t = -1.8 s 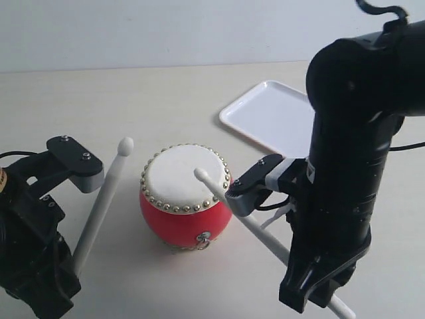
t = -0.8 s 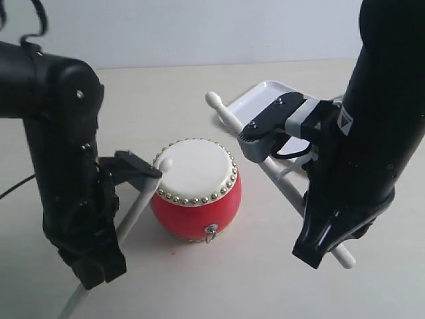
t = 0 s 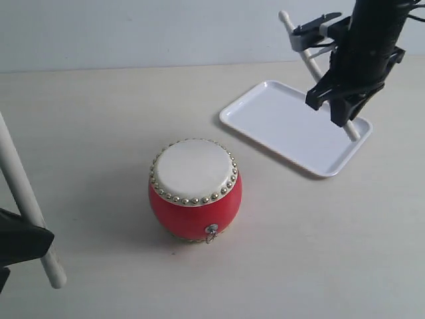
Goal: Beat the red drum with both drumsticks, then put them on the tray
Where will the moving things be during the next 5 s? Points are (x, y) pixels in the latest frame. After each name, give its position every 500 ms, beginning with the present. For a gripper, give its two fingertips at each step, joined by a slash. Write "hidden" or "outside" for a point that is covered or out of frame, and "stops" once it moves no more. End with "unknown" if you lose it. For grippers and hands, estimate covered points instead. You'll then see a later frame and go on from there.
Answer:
white drumstick: (319, 76) (318, 89) (316, 102) (314, 107) (311, 110) (312, 109) hidden hidden hidden hidden hidden
white drumstick: (23, 191) (24, 201) (25, 211) (25, 213) (30, 207) (44, 202) (62, 210) (75, 215) (72, 212) stops
robot's left gripper: (37, 236)/(48, 245) (44, 261)/(55, 269) (37, 274)/(48, 284) (37, 275)/(48, 285) (40, 270)/(51, 280) (88, 259)/(98, 268) (121, 265)/(128, 273) (126, 274)/(132, 285) (122, 270)/(128, 282) (122, 268)/(128, 280) (121, 266)/(128, 278)
robot's right gripper: (337, 123)/(346, 118) (351, 126)/(356, 119) (345, 131)/(350, 125) (345, 132)/(350, 124) (344, 131)/(352, 122) (325, 137)/(334, 137) (204, 149)/(212, 143) (145, 238)/(152, 207) (85, 263)/(102, 222) (67, 245)/(89, 209) (67, 244)/(90, 208)

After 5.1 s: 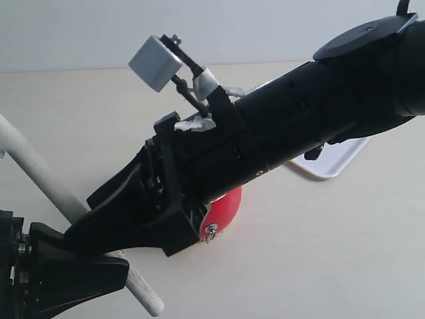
white drumstick: (70, 209) (69, 211) (68, 212) (76, 203) (107, 163) (137, 124) (197, 84) (274, 74) (305, 99) (309, 114) (307, 115)
robot's left gripper: (121, 266)/(127, 278) (120, 268)/(126, 281) (120, 273)/(126, 286) (121, 270)/(127, 283) (121, 258)/(129, 276) (116, 225)/(137, 263) (105, 211)/(123, 245) (32, 176)/(32, 176) outside/(0, 178) stops
robot's right gripper: (66, 249)/(89, 213) (58, 270)/(78, 236) (59, 273)/(77, 240) (64, 257)/(82, 229) (69, 245)/(78, 231) (116, 174)/(124, 168) (181, 96)/(188, 92) (277, 78)/(285, 72) (299, 114)/(305, 108) (311, 133)/(315, 126) (315, 122)/(319, 115)

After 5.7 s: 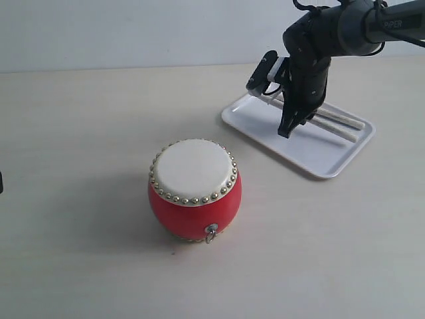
robot's left gripper: (1, 181)/(2, 182) outside/(0, 178) outside/(0, 178) outside outside outside outside outside outside outside outside
robot's right gripper: (301, 122)/(305, 114) (301, 121)/(306, 113) (308, 115)/(312, 108) (332, 86)/(333, 86) (399, 81)/(399, 81) outside outside stops

